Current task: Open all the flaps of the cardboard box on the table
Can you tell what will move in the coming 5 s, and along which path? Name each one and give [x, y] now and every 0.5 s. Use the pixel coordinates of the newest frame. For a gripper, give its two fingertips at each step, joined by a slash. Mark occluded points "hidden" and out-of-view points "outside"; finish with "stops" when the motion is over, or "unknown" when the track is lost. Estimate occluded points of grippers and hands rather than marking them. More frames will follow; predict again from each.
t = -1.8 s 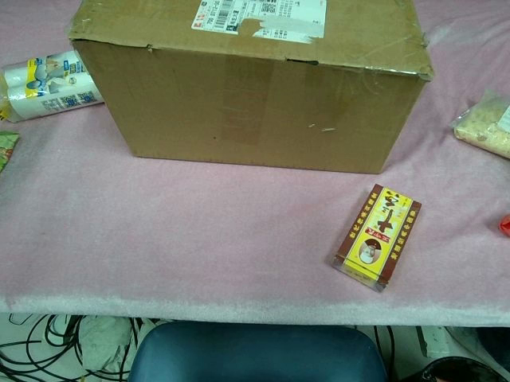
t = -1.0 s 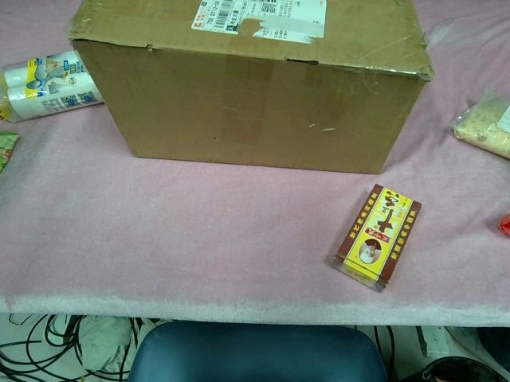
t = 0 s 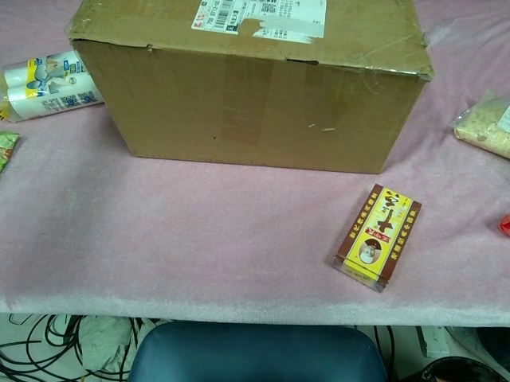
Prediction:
brown cardboard box: [251, 73] [251, 73] [251, 73] [251, 73] [251, 73] [252, 73] [254, 73] [255, 74] [248, 97] stops

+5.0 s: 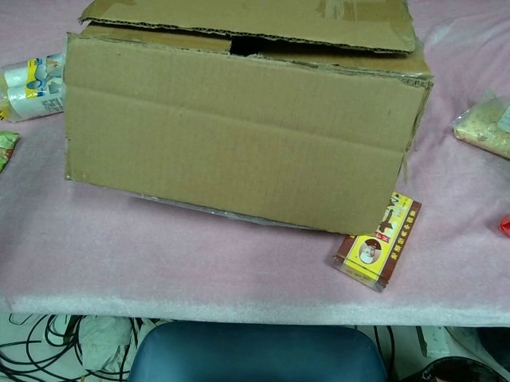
right gripper: outside outside [482, 21]/[485, 18] [412, 46]/[416, 43] [387, 57]/[390, 55] [382, 46]/[385, 43] outside outside outside outside outside

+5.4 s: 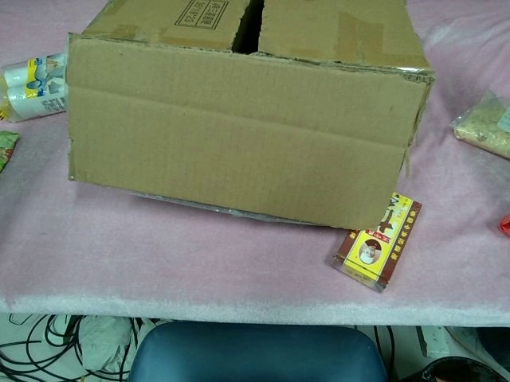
brown cardboard box: [250, 95] [250, 95] [250, 95] [250, 95] [250, 95] [245, 96] [232, 99] [223, 101] stops
left gripper: outside outside outside outside outside [243, 35]/[283, 26] [223, 37]/[262, 33] [207, 11]/[254, 12] outside outside outside

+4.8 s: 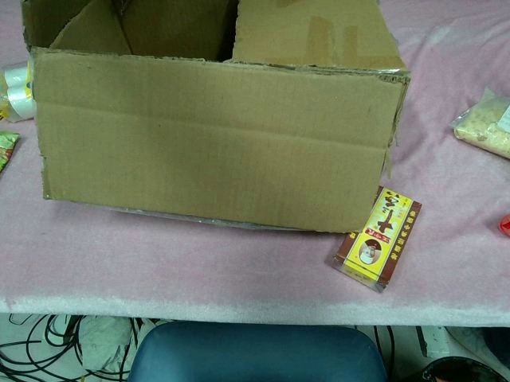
right gripper: outside outside outside outside outside outside outside outside outside [216, 45]/[240, 35] [239, 44]/[264, 36]

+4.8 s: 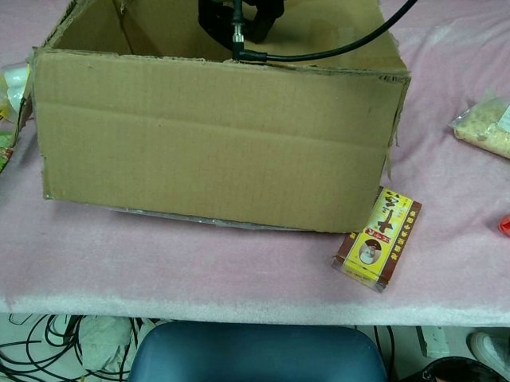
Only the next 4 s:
right gripper: [234, 50]/[257, 41] [246, 34]/[275, 29] outside outside outside outside outside outside outside

